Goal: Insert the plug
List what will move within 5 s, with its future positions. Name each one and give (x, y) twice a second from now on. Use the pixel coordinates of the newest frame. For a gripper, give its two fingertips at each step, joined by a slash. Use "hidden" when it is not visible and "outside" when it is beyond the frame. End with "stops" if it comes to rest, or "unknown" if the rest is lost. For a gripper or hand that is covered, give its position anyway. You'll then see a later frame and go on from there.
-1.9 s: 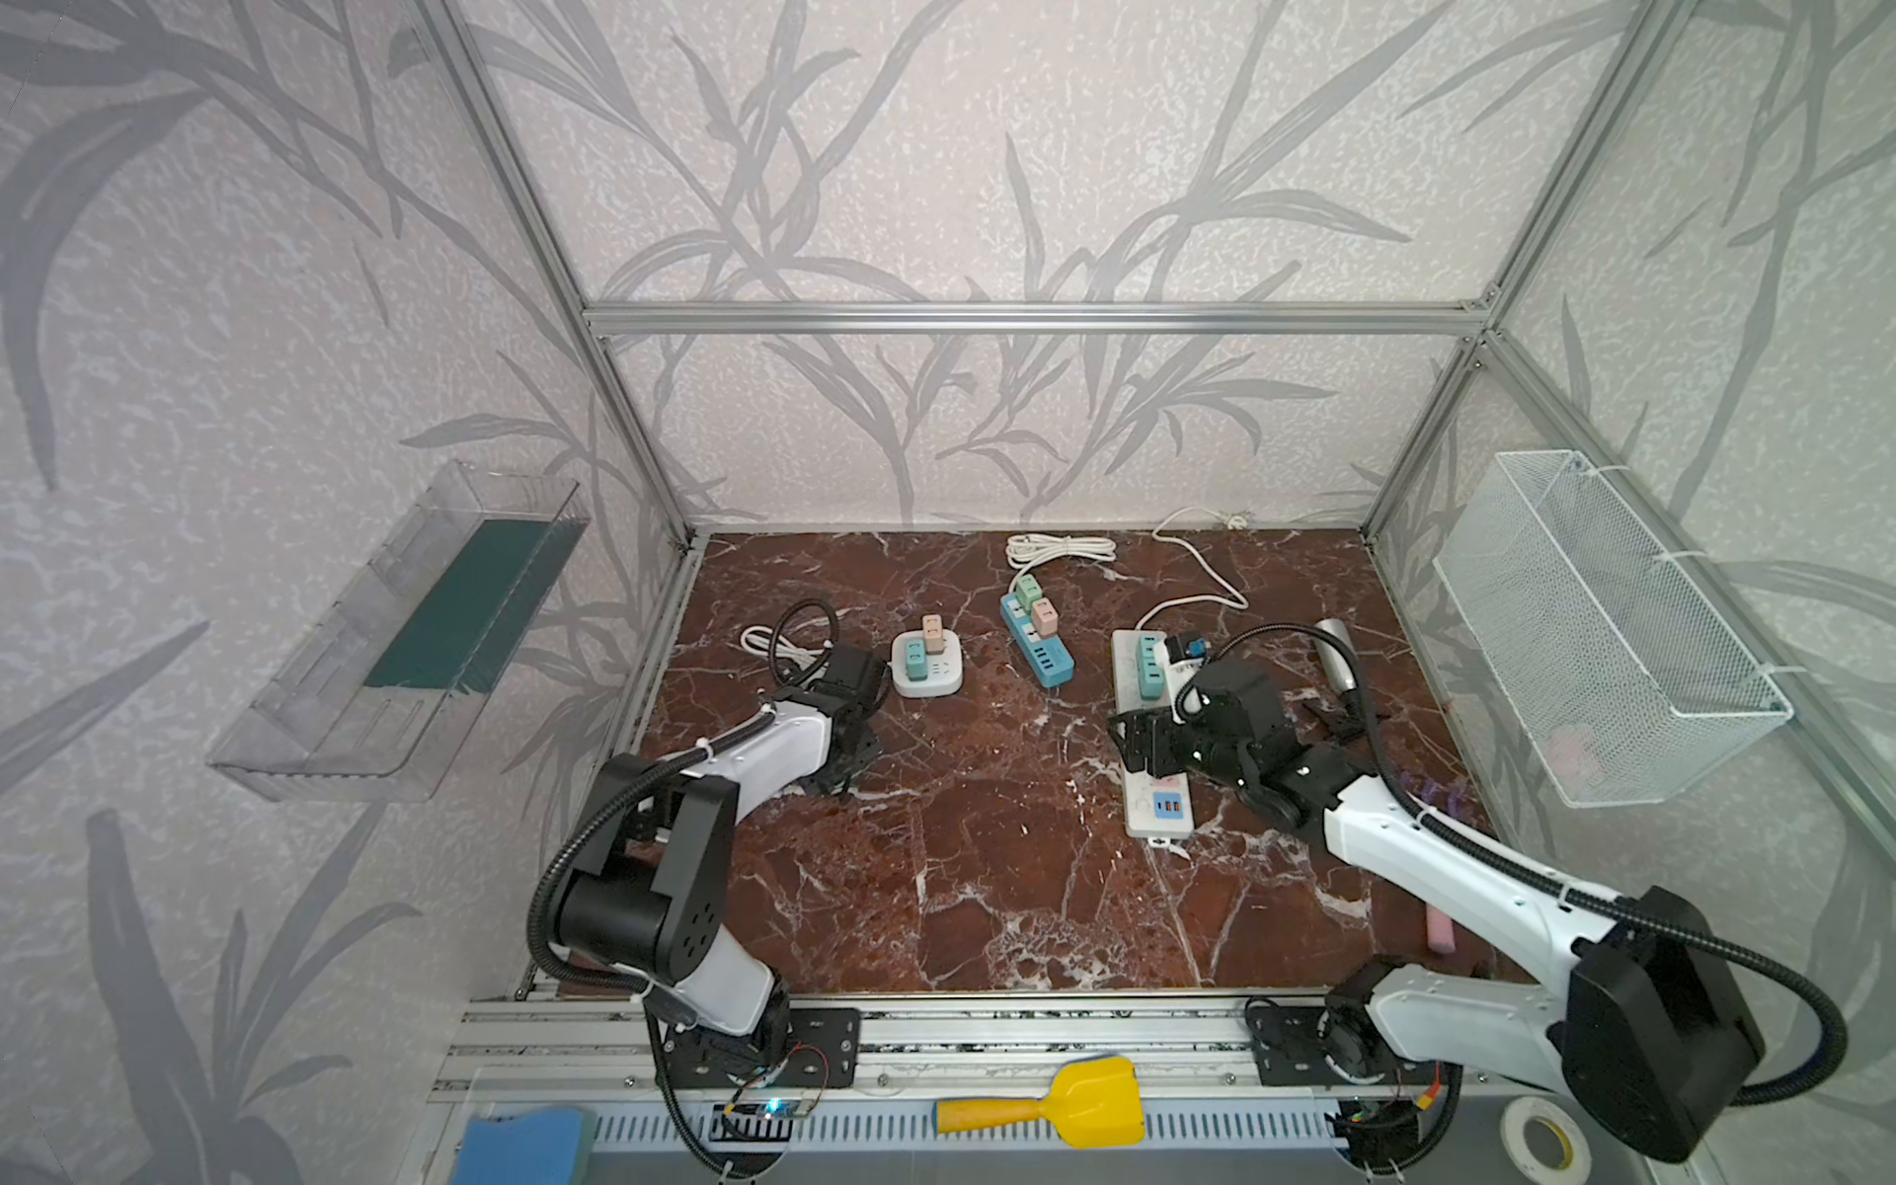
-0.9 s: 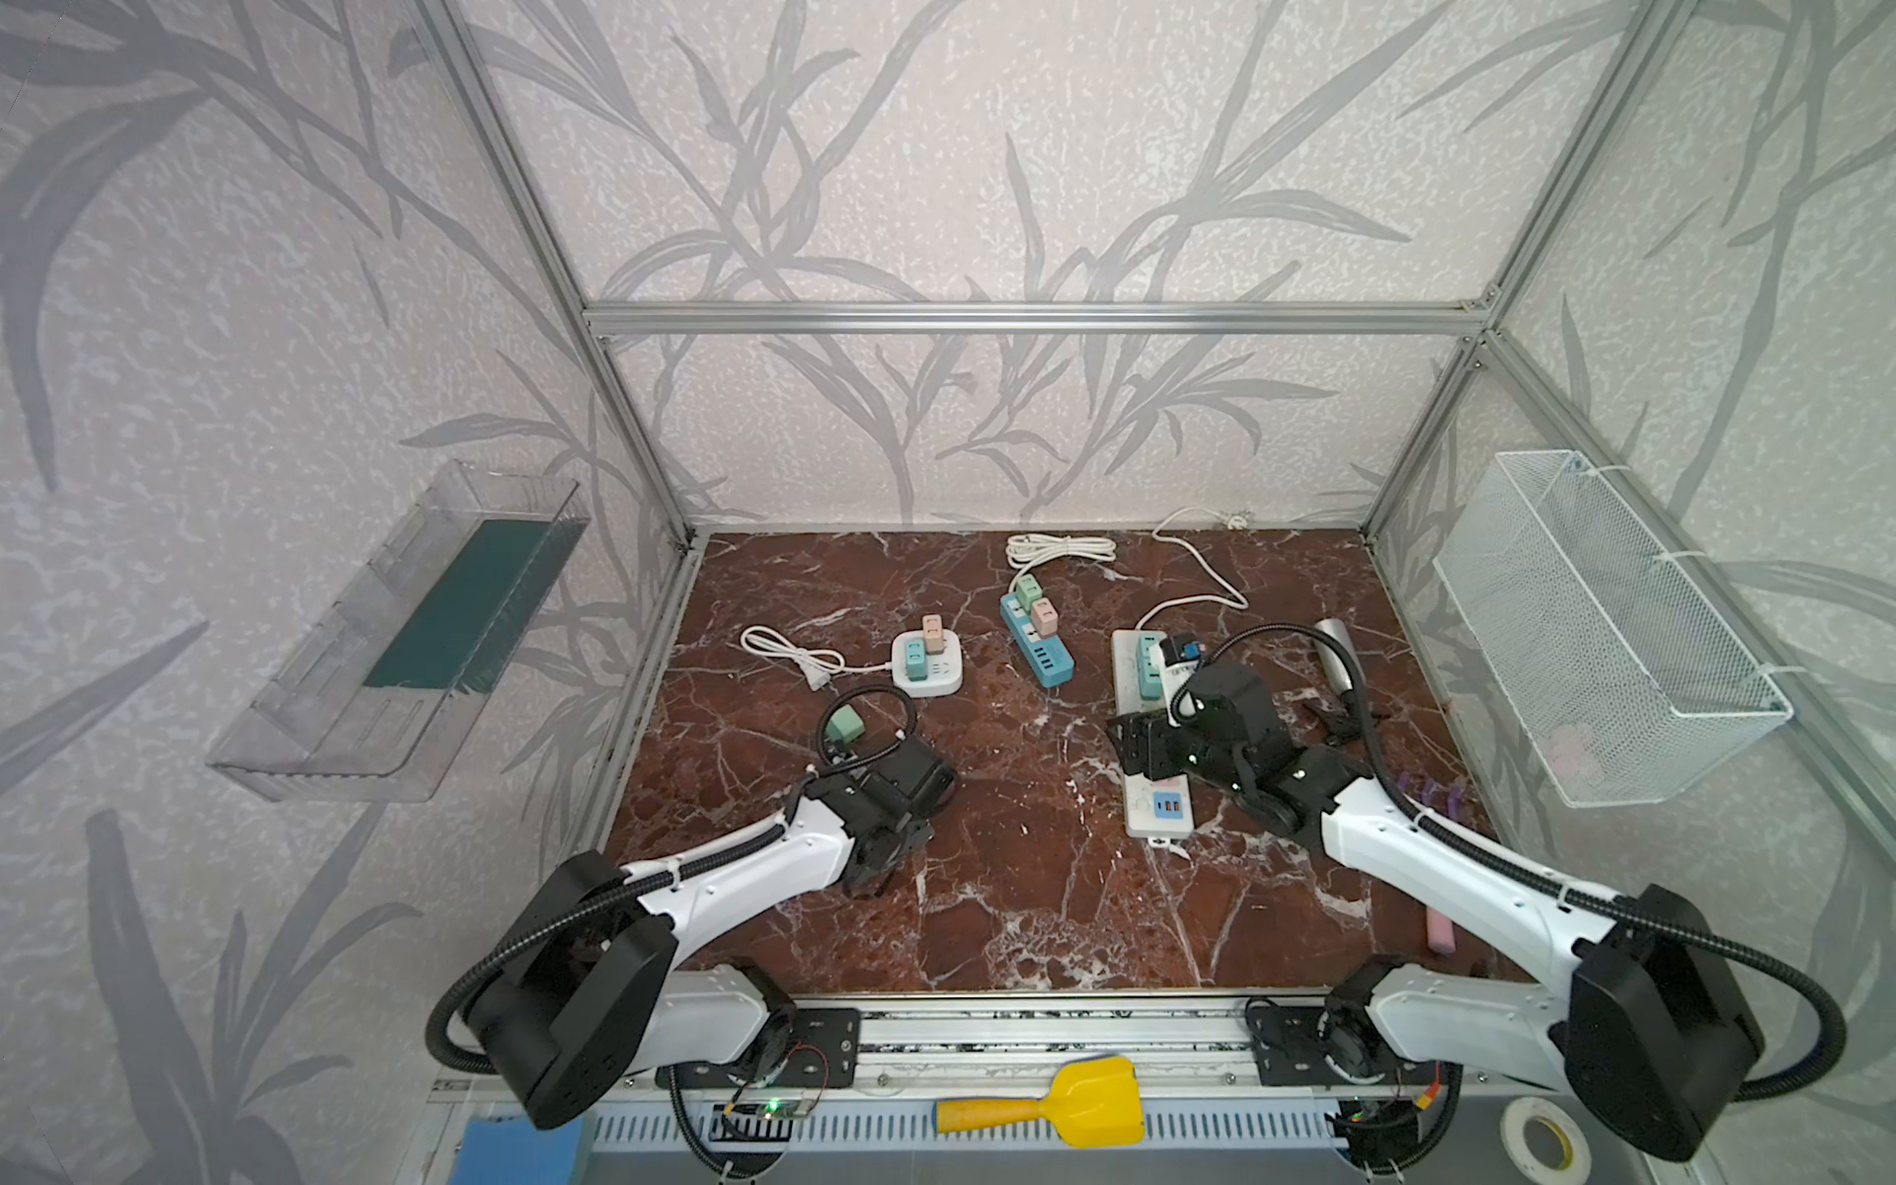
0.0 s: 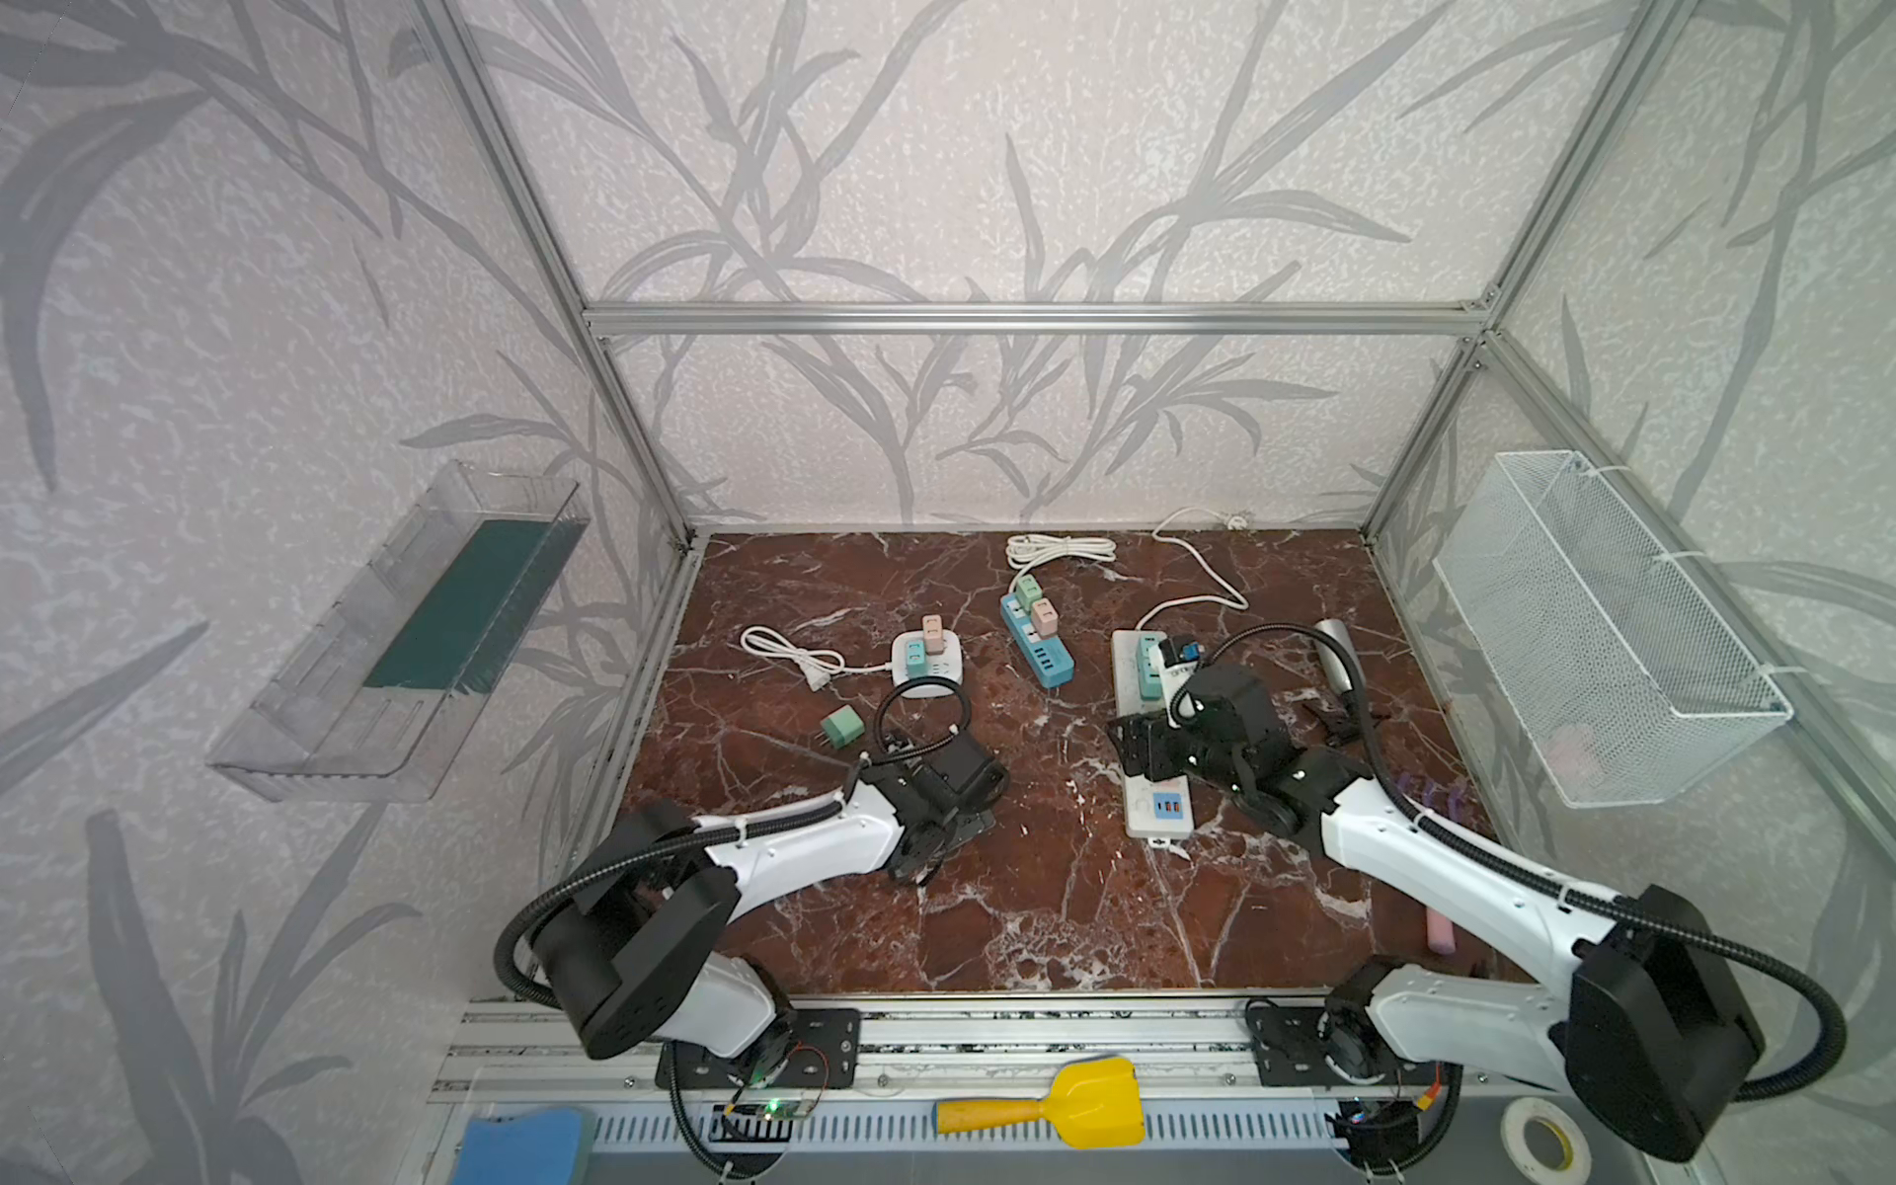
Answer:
robot's left gripper: (914, 840)/(971, 809) (977, 788)/(1032, 765) (942, 730)/(1010, 717) (920, 778)/(982, 767) (923, 800)/(988, 795) (930, 785)/(982, 789) (932, 793)/(968, 799) (931, 789)/(970, 796) (978, 725)/(980, 726) (980, 684)/(984, 685) (883, 694)/(905, 691)

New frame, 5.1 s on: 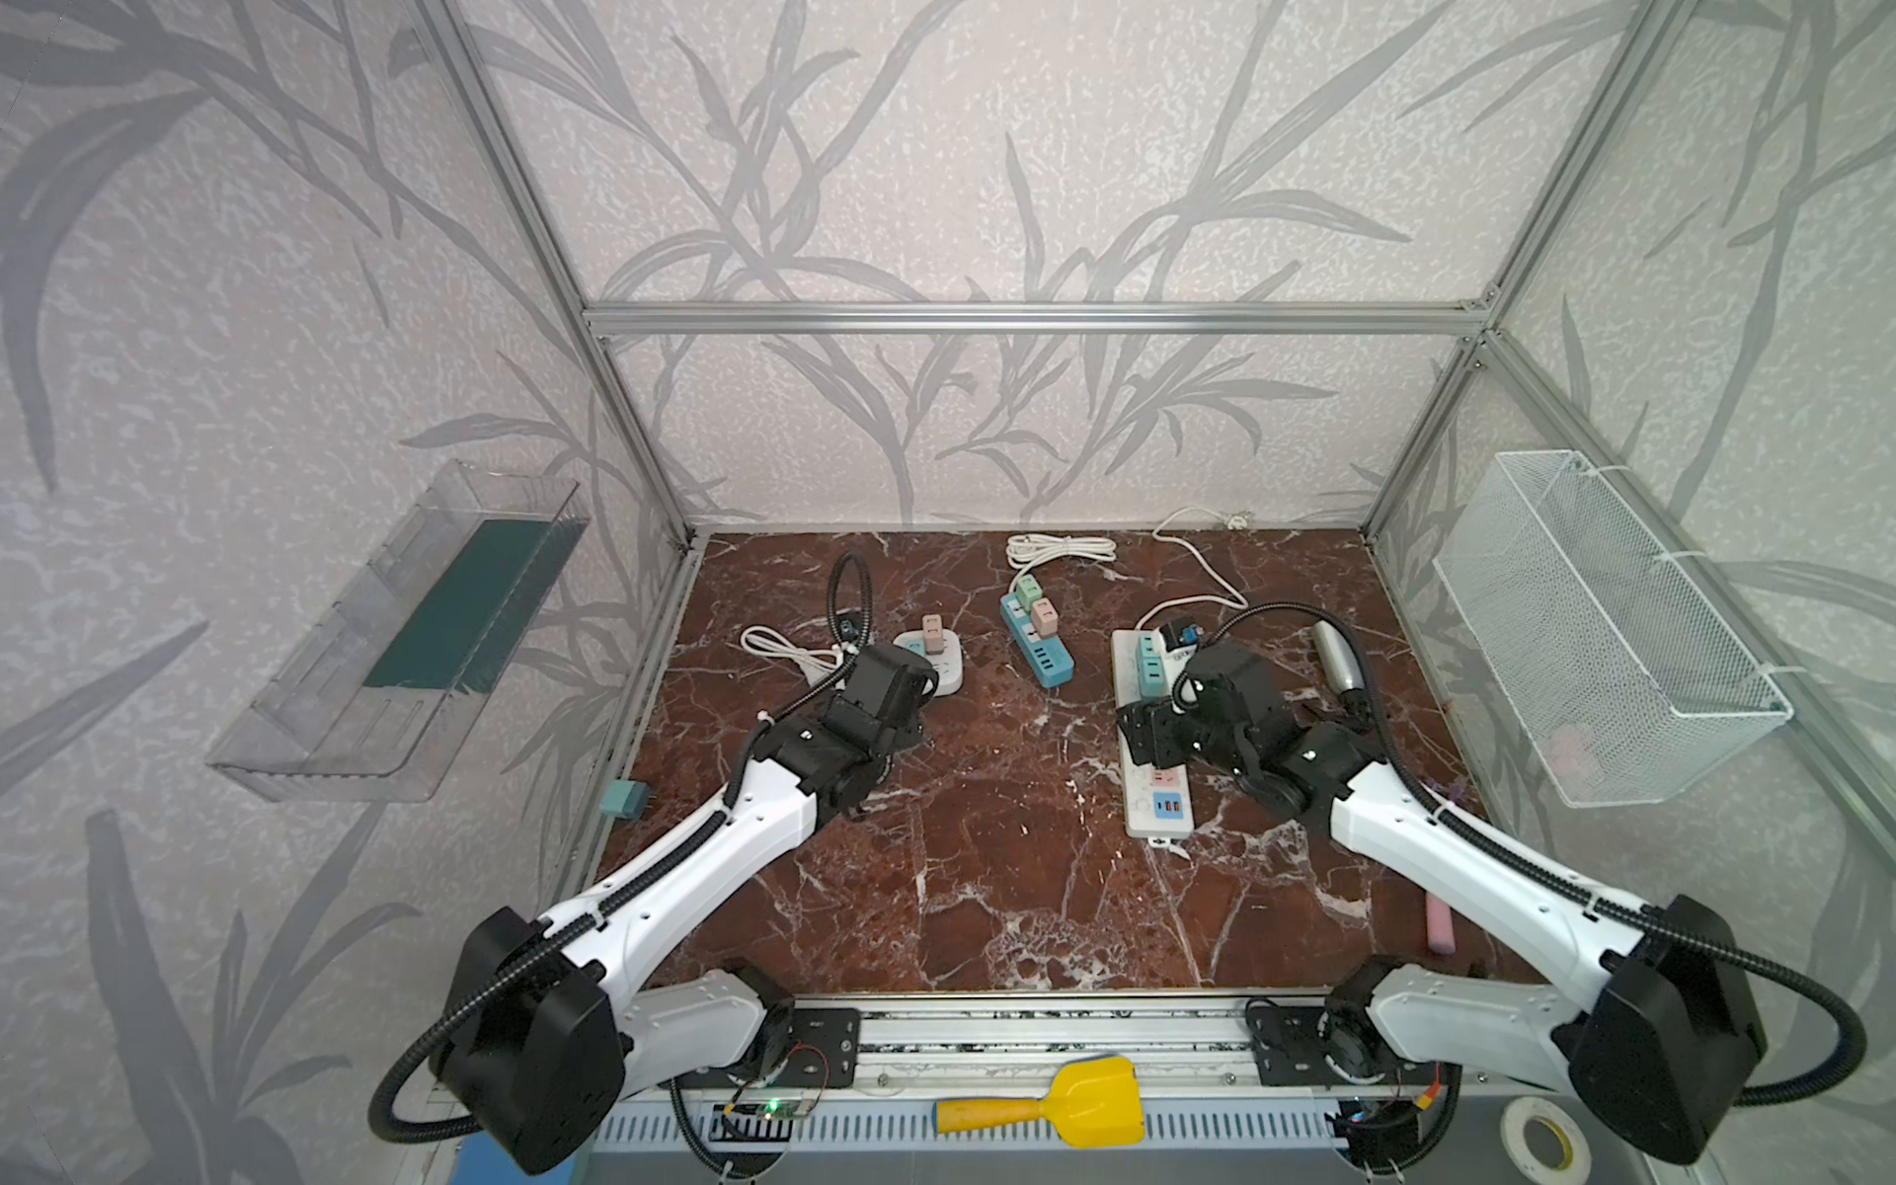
green plug adapter: hidden hidden (845, 728) (848, 739) (853, 747) (856, 752) hidden hidden (1093, 747) (1100, 739) (1106, 732)
robot's left gripper: (866, 700)/(889, 695) (834, 694)/(888, 681) (829, 698)/(876, 687) (837, 738)/(881, 726) (840, 751)/(882, 741) (840, 757)/(876, 749) (855, 766)/(882, 761) (956, 740)/(983, 745) (1070, 727)/(1092, 750) (1090, 728)/(1110, 755) (1087, 728)/(1110, 757)
robot's right gripper: (1117, 716)/(1175, 701) (1110, 720)/(1171, 703) (1112, 718)/(1173, 700) (1115, 717)/(1176, 698) (1114, 717)/(1175, 698) (1113, 718)/(1173, 699) (1117, 717)/(1176, 699) (1120, 723)/(1178, 704) (1106, 712)/(1155, 697) (1084, 736)/(1116, 728) (1083, 740)/(1099, 735)

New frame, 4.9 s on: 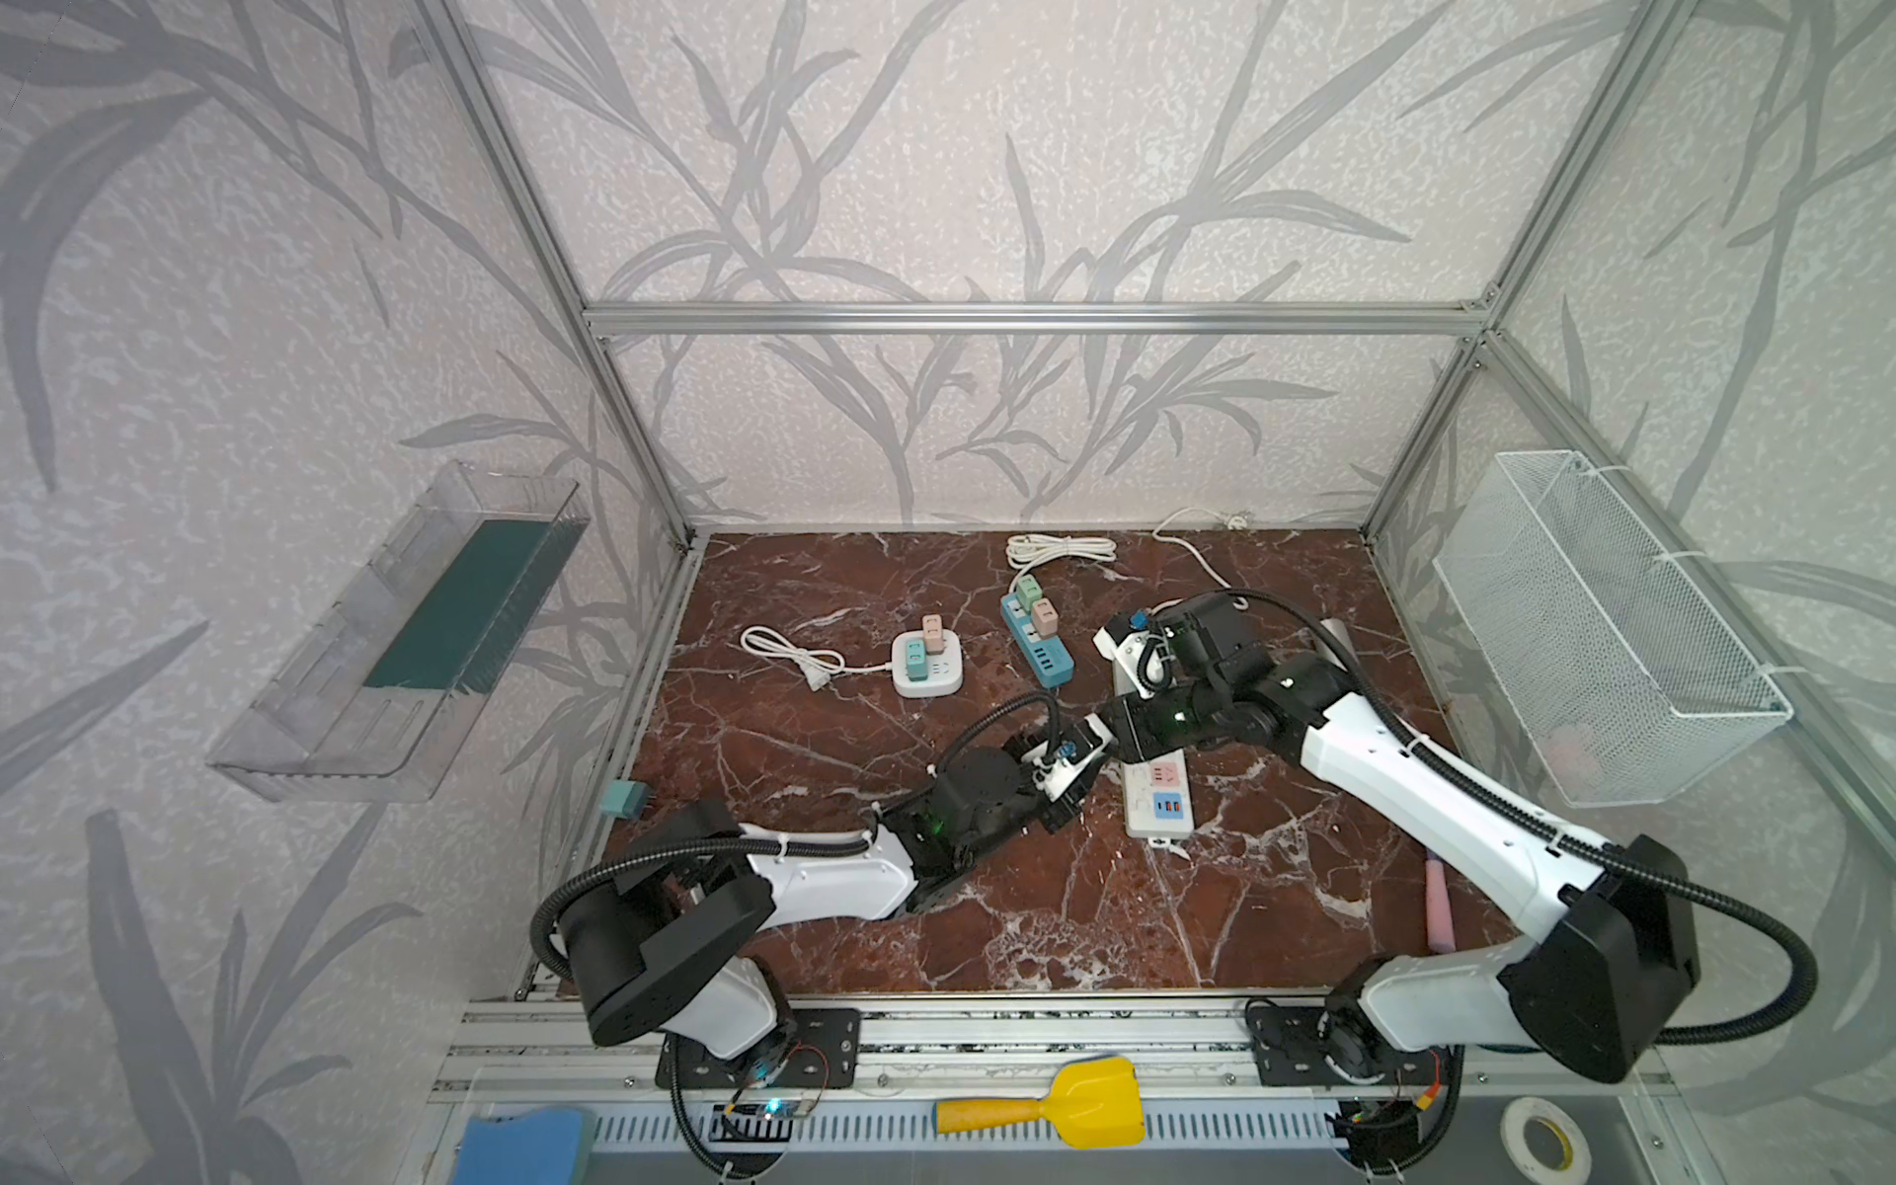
green plug adapter: (1102, 738) (1123, 711) (1150, 713) (1159, 707) (1156, 699) stops
robot's left gripper: (1089, 729)/(1109, 756) (1033, 714)/(1089, 763) (930, 721)/(1009, 735) (911, 733)/(990, 743) (911, 738)/(990, 750) (907, 736)/(985, 747) (904, 739)/(983, 750) (902, 744)/(980, 756) (902, 742)/(980, 753) (899, 744)/(976, 753) (799, 749)/(874, 711)
robot's right gripper: (1083, 740)/(1100, 735) (1118, 707)/(1137, 703) (1165, 712)/(1185, 710) (1160, 712)/(1179, 711) (1155, 703)/(1174, 702) (1154, 700)/(1174, 700) (1151, 702)/(1170, 703) (1147, 698)/(1166, 699) (1149, 702)/(1168, 702) (1141, 697)/(1160, 697) (1126, 719)/(1171, 717)

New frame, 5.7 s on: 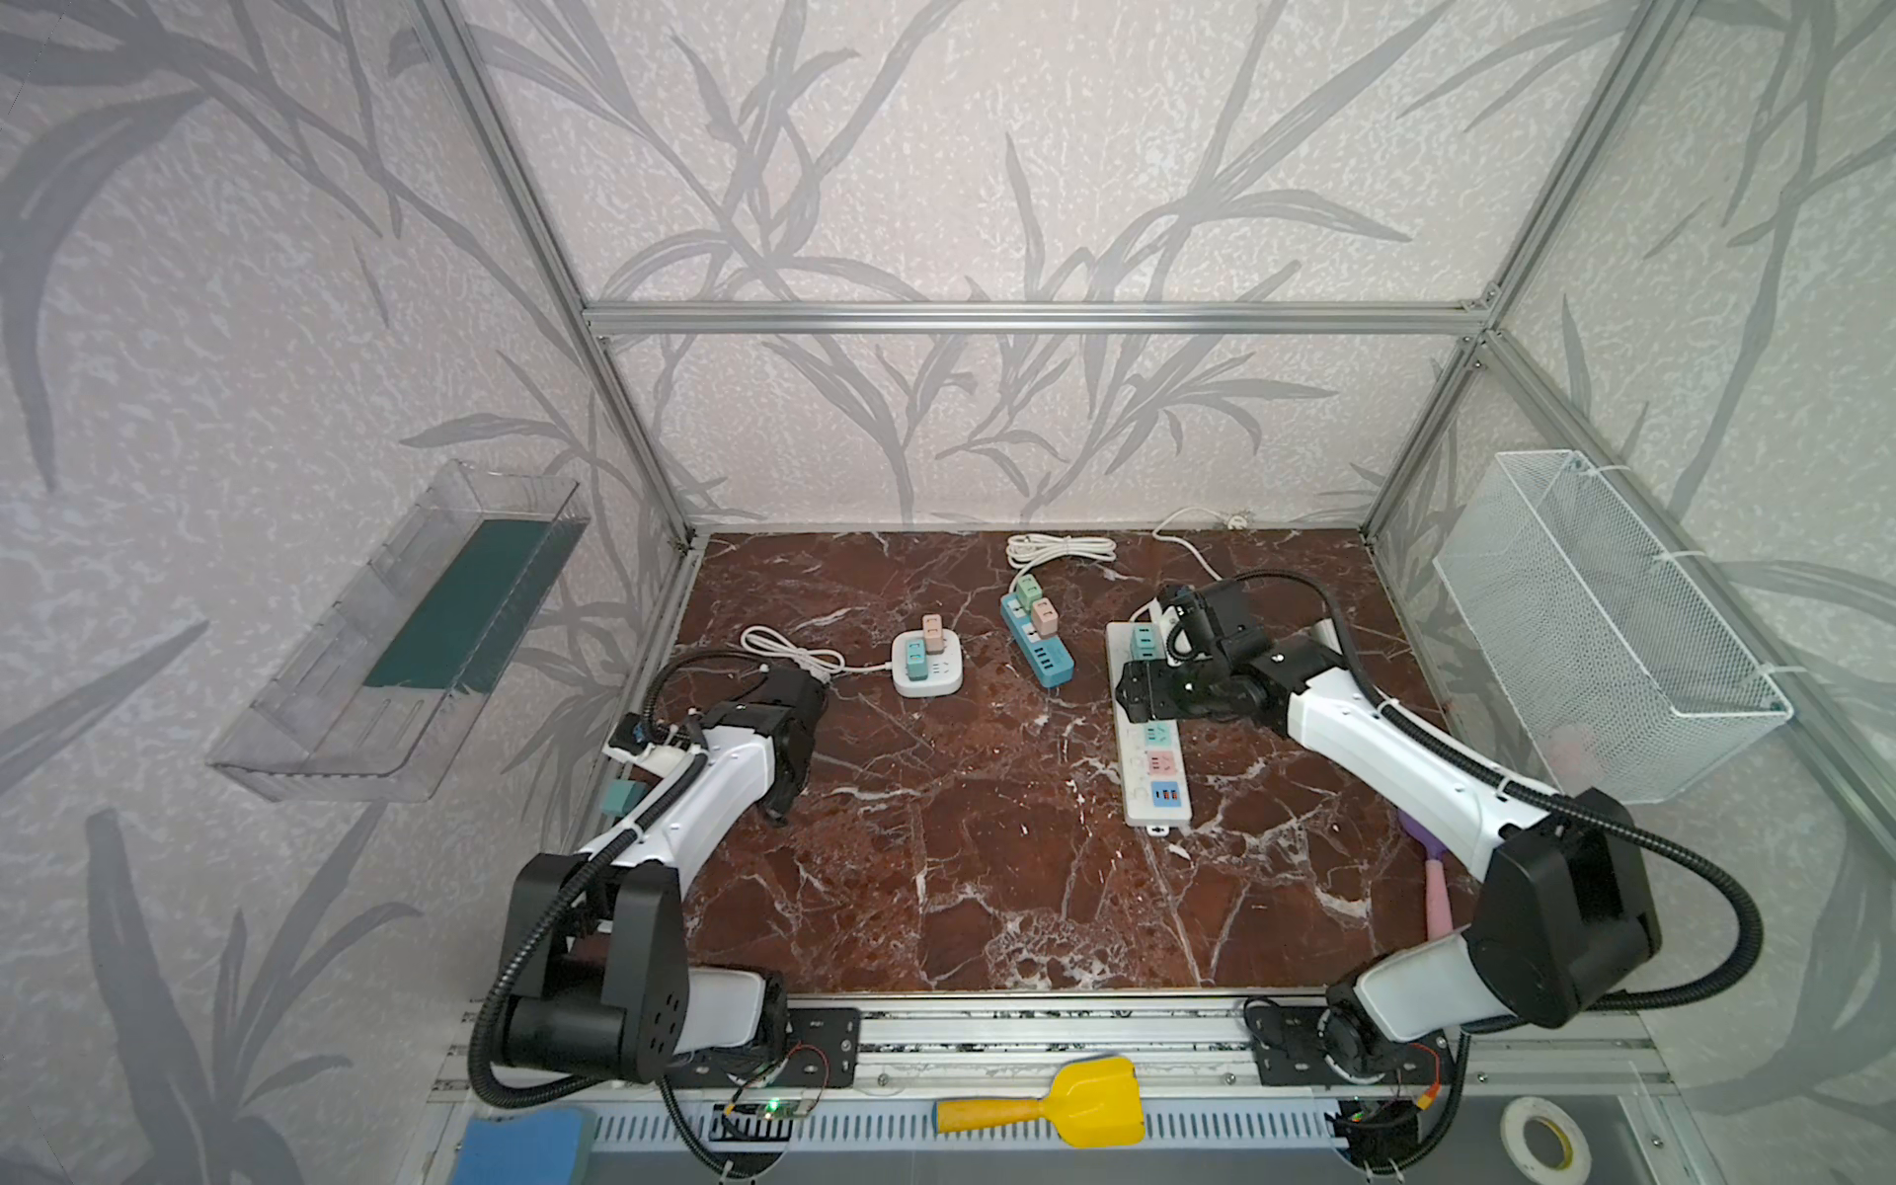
robot's left gripper: (629, 829)/(664, 750) (609, 846)/(629, 768) (604, 831)/(629, 757) (613, 821)/(637, 753) (619, 828)/(641, 765) (622, 836)/(642, 778) (623, 824)/(640, 776) (627, 821)/(641, 780) (628, 817)/(641, 783) (655, 804)/(669, 774) (721, 767)/(740, 741)
robot's right gripper: (1117, 695)/(1174, 692) (1124, 683)/(1179, 683) (1128, 673)/(1182, 677) (1129, 672)/(1183, 677) (1134, 668)/(1183, 674) (1138, 669)/(1184, 675) (1142, 667)/(1186, 674) stops

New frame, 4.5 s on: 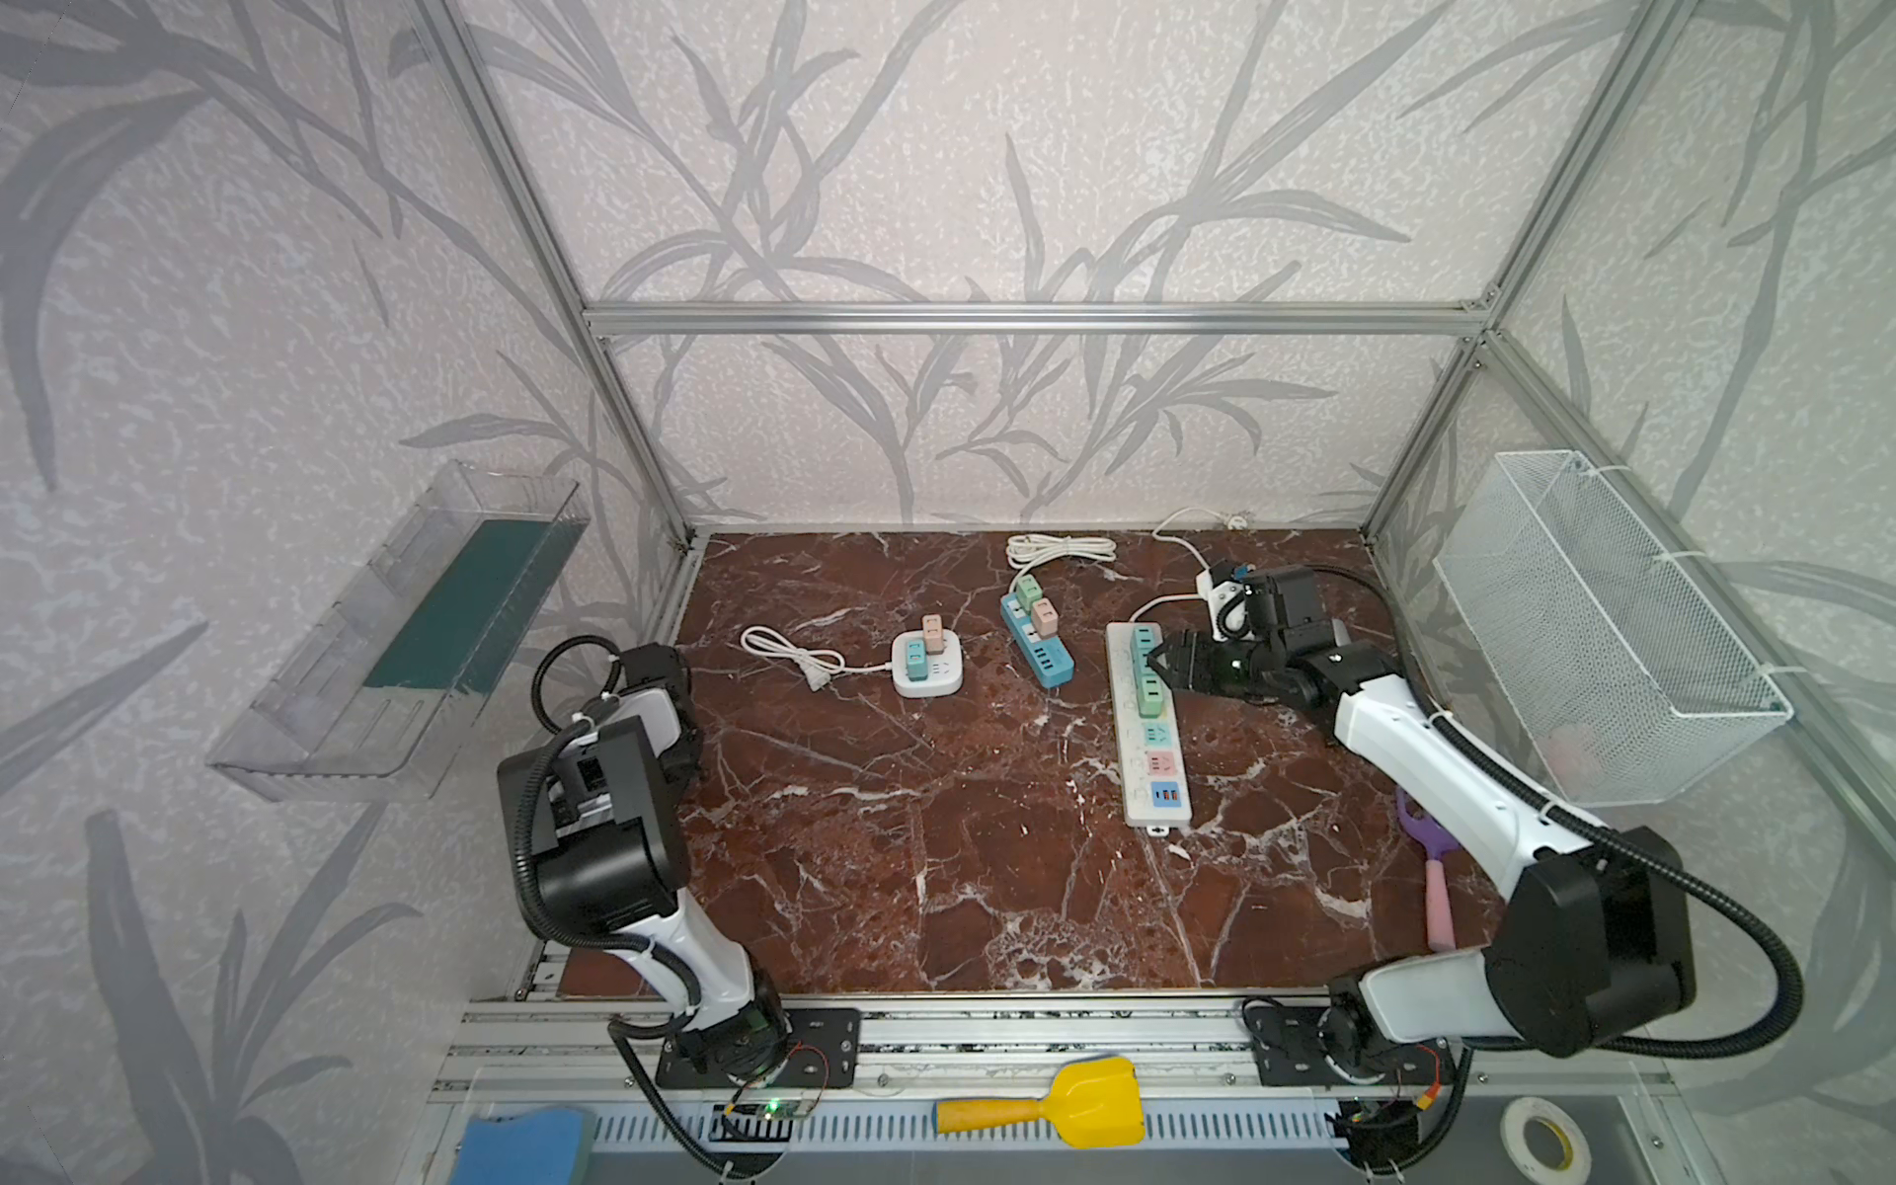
robot's left gripper: (655, 804)/(669, 774) (721, 767)/(739, 741) (854, 743)/(880, 728) (972, 784)/(1005, 786) (982, 788)/(1033, 802) (966, 792)/(1013, 797) (963, 781)/(1005, 782) (966, 783)/(1002, 785) (959, 777)/(1005, 782) (968, 777)/(997, 780) (1025, 743)/(1053, 752)
robot's right gripper: (1149, 658)/(1185, 665) (1152, 657)/(1187, 663) (1162, 666)/(1196, 672) (1191, 686)/(1228, 693) (1198, 696)/(1242, 703) (1193, 695)/(1240, 702) (1190, 699)/(1236, 706) (1189, 700)/(1235, 706) (1189, 700)/(1234, 706) (1188, 701)/(1232, 707) (1174, 710)/(1212, 715)

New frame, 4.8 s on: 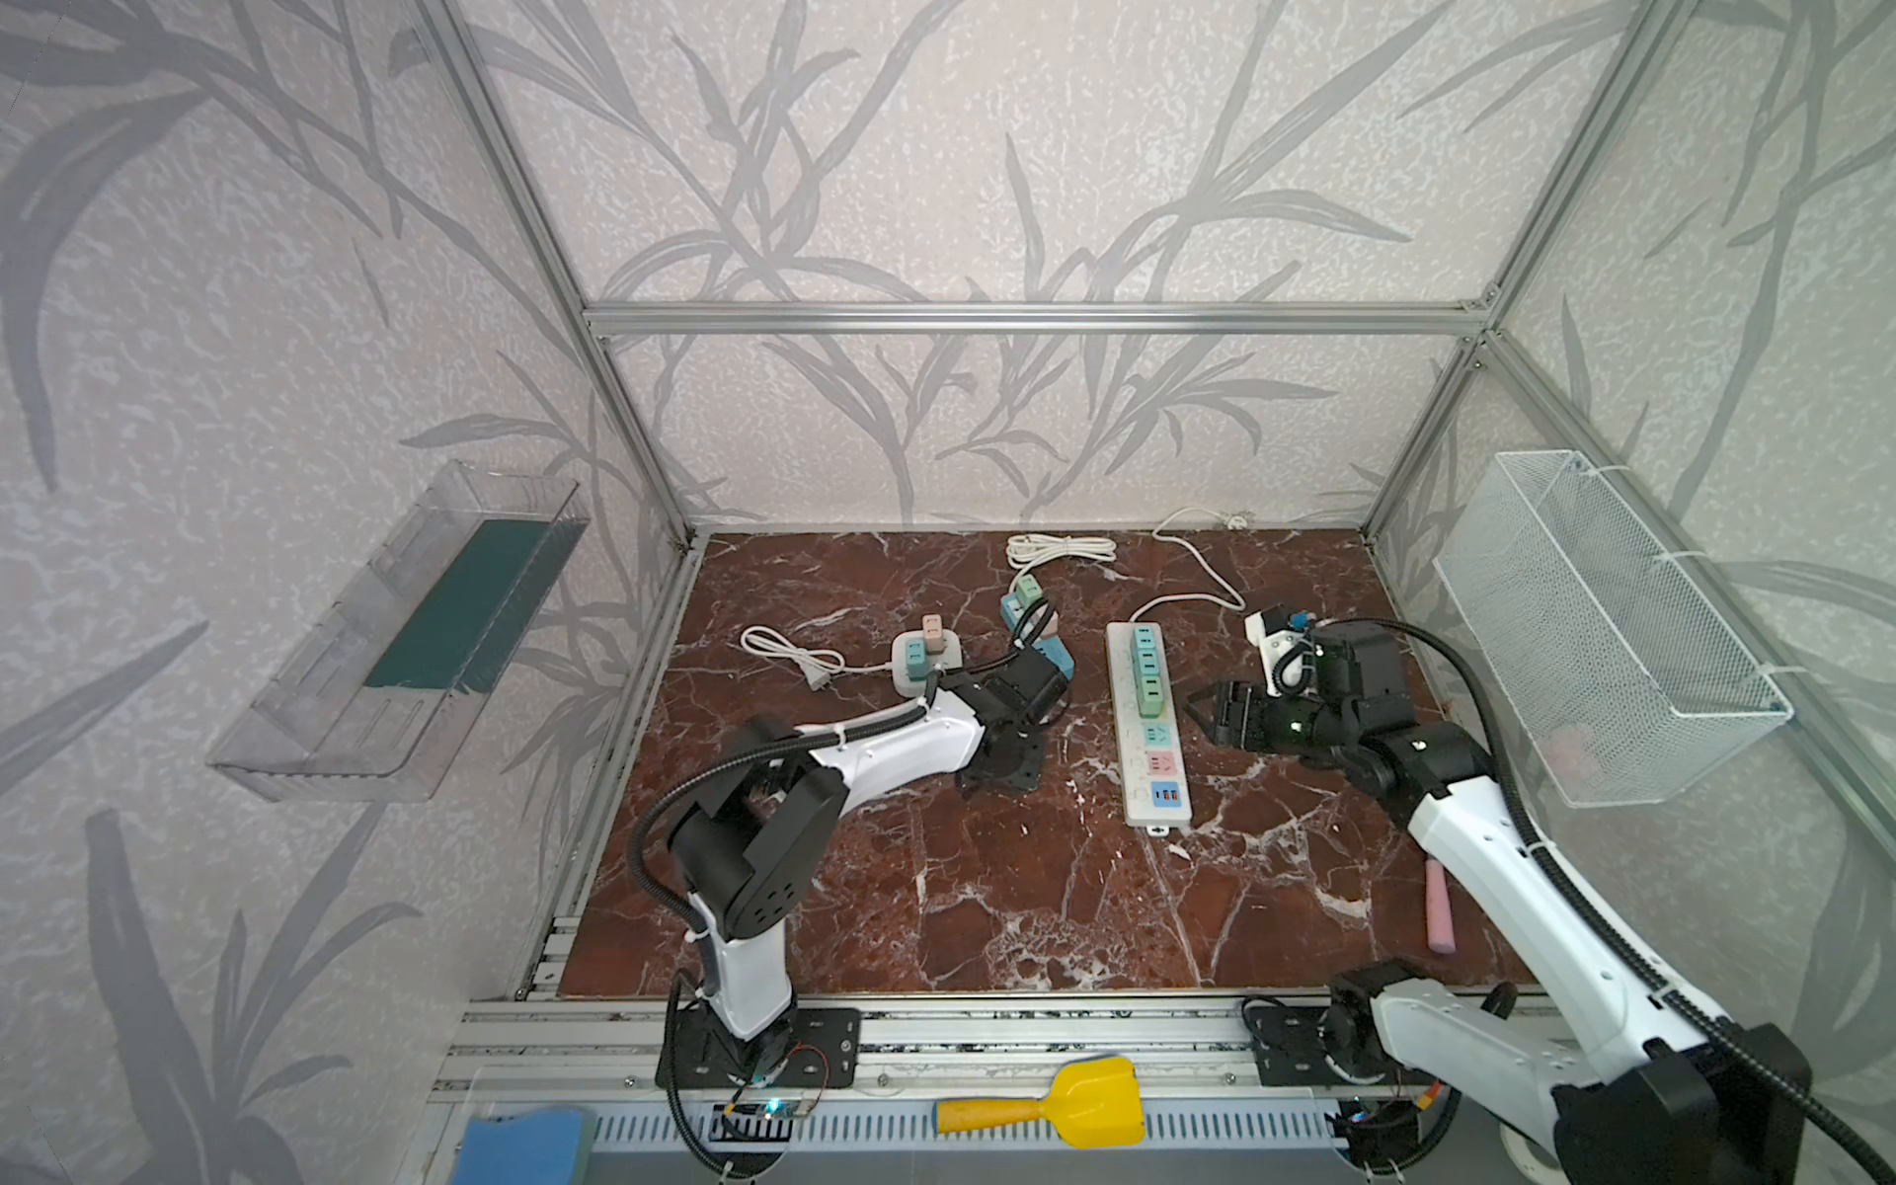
teal plug adapter: hidden hidden (1106, 714) (1110, 714) (1116, 712) (1148, 709) (1167, 735) stops
robot's left gripper: (996, 765)/(1024, 773) (1061, 720)/(1085, 735) (1095, 710)/(1117, 731) (1097, 711)/(1118, 734) (1085, 702)/(1123, 741) (1011, 667)/(1079, 701) (981, 662)/(1025, 640) (1036, 674)/(1059, 642) (1015, 684)/(1041, 648) (997, 684)/(1028, 652) (991, 683)/(1025, 652)
robot's right gripper: (1184, 703)/(1225, 709) (1138, 707)/(1167, 707) (1104, 704)/(1131, 703) (1090, 711)/(1110, 712) (1089, 711)/(1103, 711) (1137, 695)/(1154, 694) (1170, 729)/(1190, 727) (1174, 726)/(1194, 725) (1163, 719)/(1182, 718) stops

